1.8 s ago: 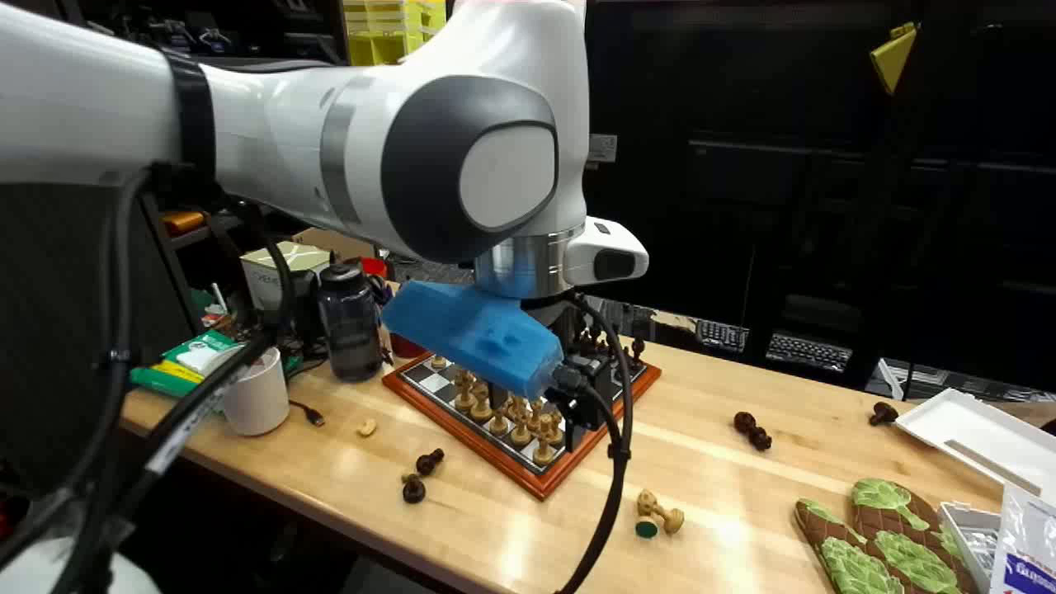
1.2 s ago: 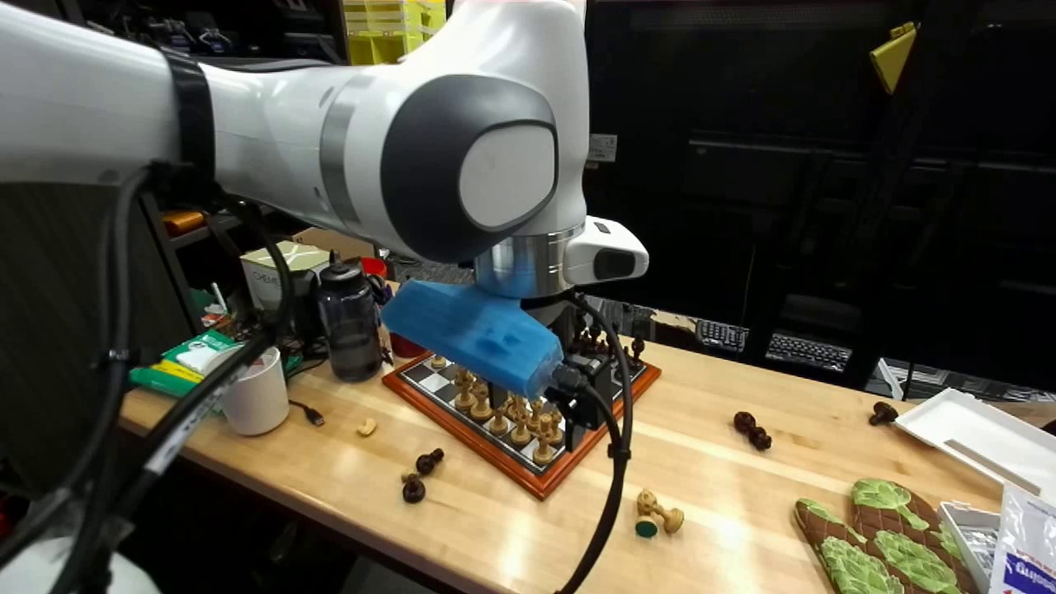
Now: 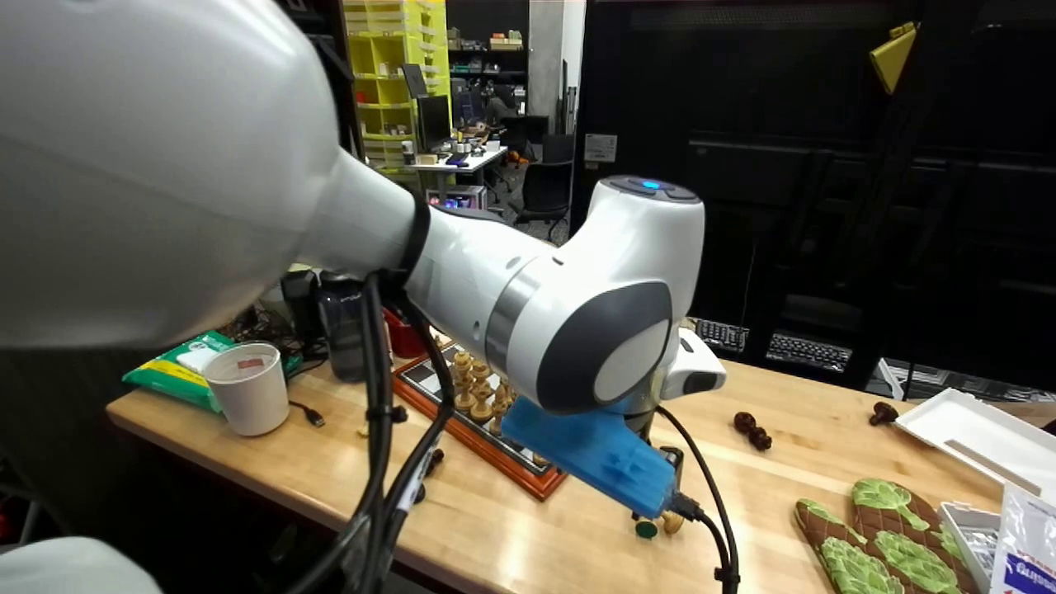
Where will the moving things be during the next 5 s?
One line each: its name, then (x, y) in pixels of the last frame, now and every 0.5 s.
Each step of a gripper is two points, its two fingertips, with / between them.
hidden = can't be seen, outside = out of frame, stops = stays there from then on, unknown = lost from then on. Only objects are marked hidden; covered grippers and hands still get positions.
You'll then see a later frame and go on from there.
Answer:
gripper: (635, 511)/(567, 471) (639, 519)/(571, 479) (643, 530)/(578, 491) (646, 532)/(584, 495) (658, 539)/(597, 503) (658, 538)/(597, 502) (654, 533)/(594, 499) (666, 536)/(604, 503) (667, 531)/(607, 501) (661, 524)/(620, 503) (661, 523)/(620, 503)

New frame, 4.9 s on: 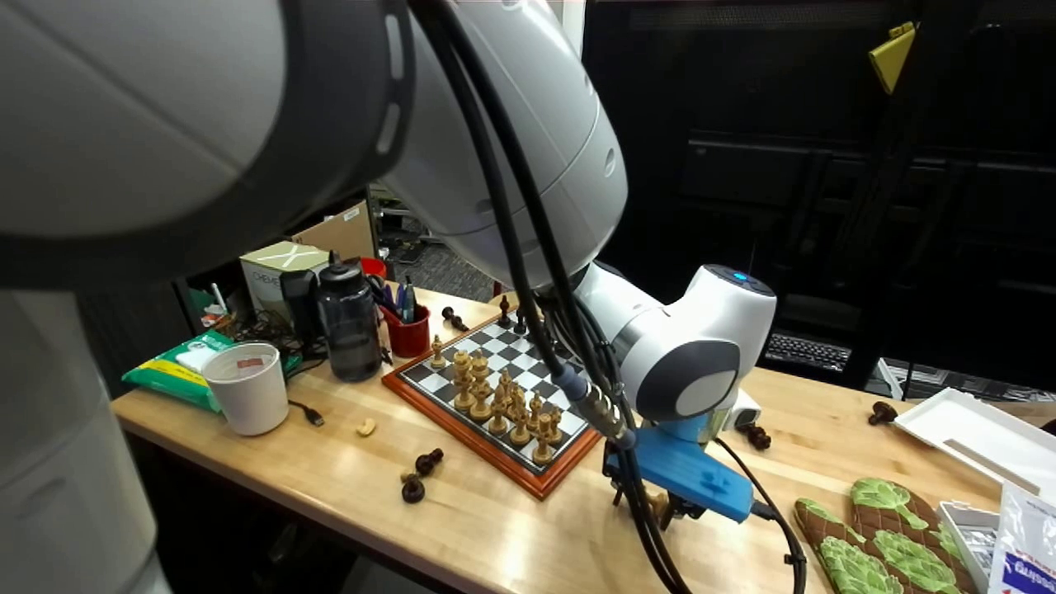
light wooden chess rook: (653, 500) (663, 485) (678, 476) (694, 468) (703, 486) stops
gripper: (661, 523)/(620, 503) (672, 509)/(629, 491) (695, 483)/(652, 467) (718, 494)/(674, 475) (731, 506)/(676, 479) (729, 500)/(664, 469) (667, 509)/(603, 477) (636, 506)/(571, 483) (636, 504)/(570, 486) (641, 507)/(576, 491) (658, 510)/(593, 496)

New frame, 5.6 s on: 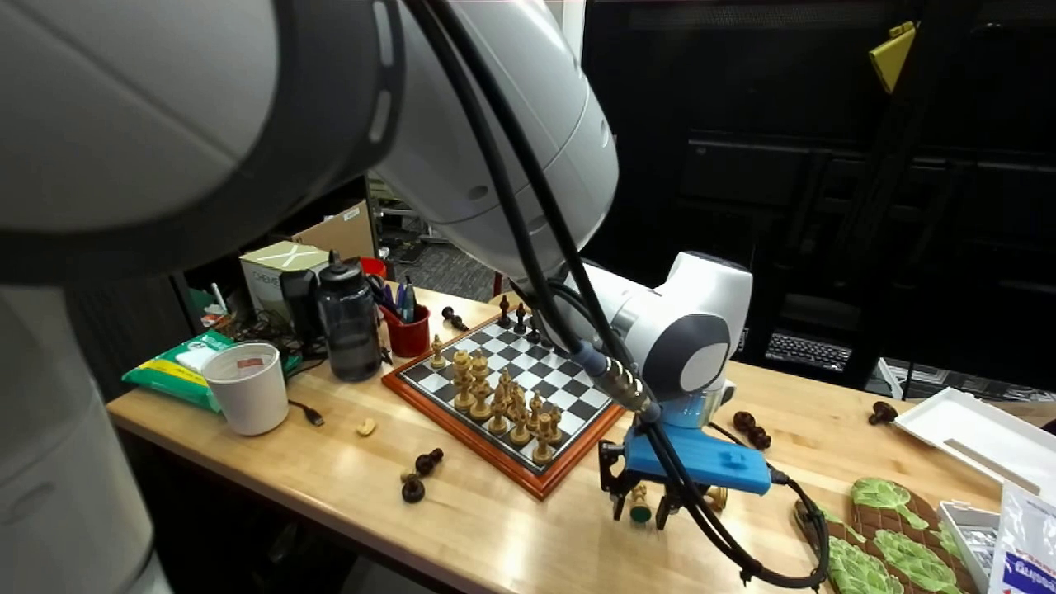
light wooden chess bishop: (639, 502) (634, 498) (632, 482) (632, 457) (632, 444) (645, 429) (667, 436) stops
gripper: (659, 524)/(617, 516) (647, 525)/(625, 521) (633, 502)/(612, 494) (634, 482)/(614, 471) (627, 472)/(609, 460) (637, 443)/(623, 429) (665, 452)/(654, 437) (655, 456)/(646, 441) (654, 457)/(646, 442) (650, 452)/(646, 438) (640, 446)/(639, 431)

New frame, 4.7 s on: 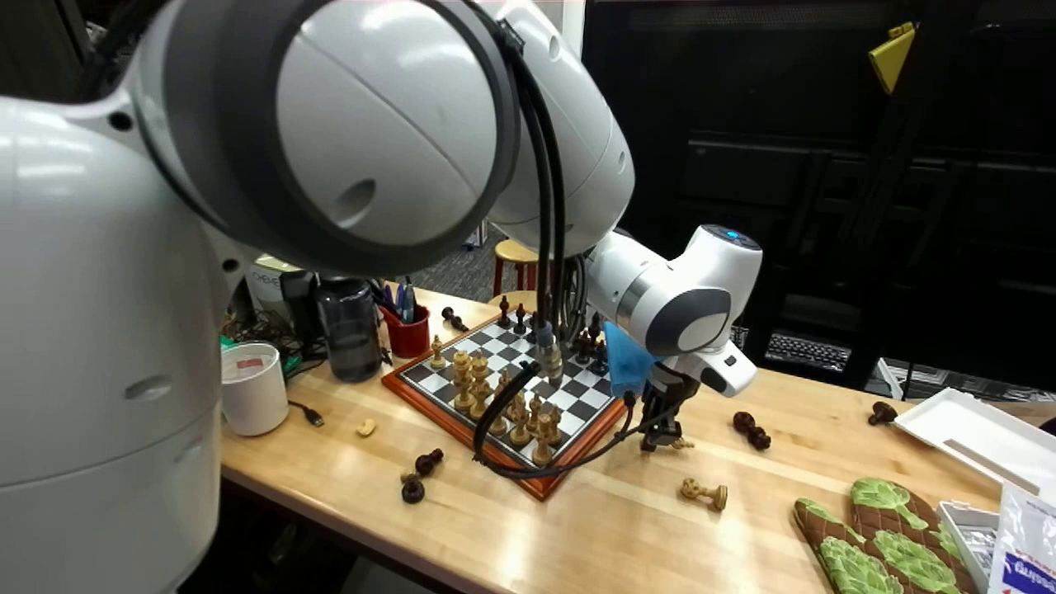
gripper: (646, 449)/(644, 434) (639, 450)/(638, 428) (653, 455)/(647, 414) (672, 465)/(662, 425) (678, 466)/(666, 428) (668, 446)/(658, 404) (663, 427)/(660, 379) (656, 439)/(659, 391) (659, 448)/(664, 402) (667, 458)/(672, 413) (668, 450)/(671, 427)

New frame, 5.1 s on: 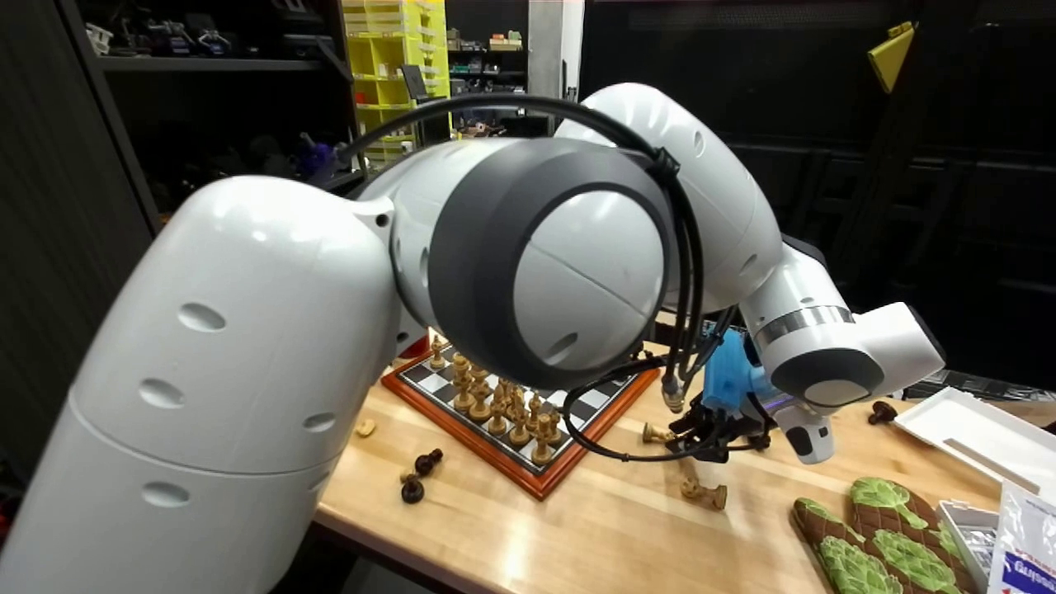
light wooden chess bishop: (663, 436) (665, 434) (665, 431) (656, 432) (672, 432) (687, 440) stops
gripper: (668, 448)/(671, 430) (672, 445)/(674, 435) (674, 438)/(674, 427) (667, 435)/(664, 424) (685, 429)/(679, 419) (702, 432)/(695, 424) (703, 430)/(695, 422) (700, 431)/(692, 423) (702, 432)/(694, 424) (699, 437)/(687, 424) (687, 456)/(658, 420)

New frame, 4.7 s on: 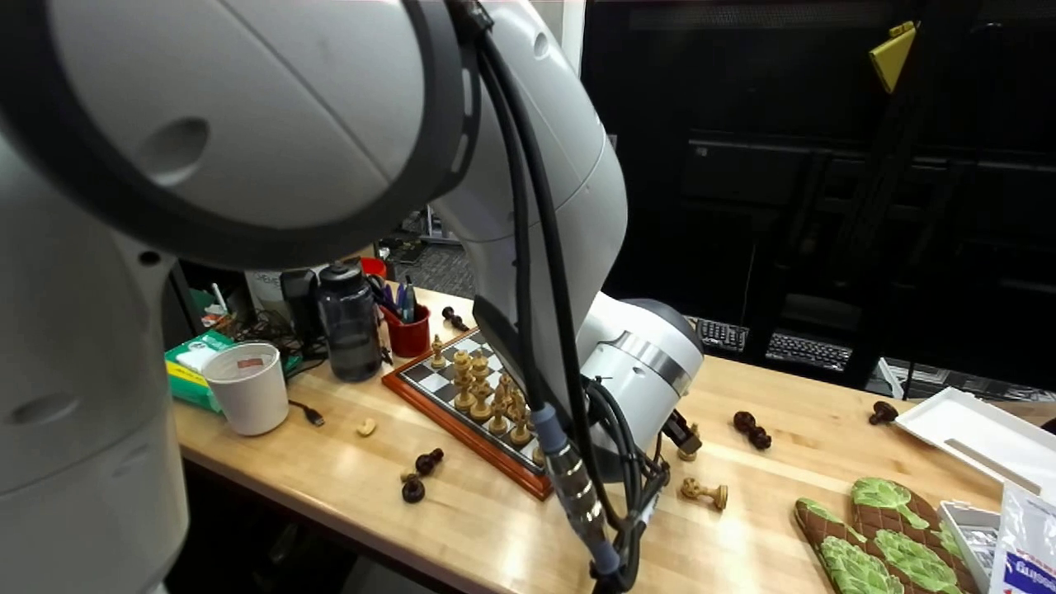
gripper: (695, 445)/(674, 422) (680, 476)/(649, 431) (659, 473)/(631, 428) (669, 427)/(640, 385) (651, 411)/(616, 370) (651, 414)/(613, 374) (669, 428)/(614, 394) (692, 422)/(627, 396) (694, 425)/(629, 400) (716, 423)/(652, 405) (725, 432)/(662, 415)

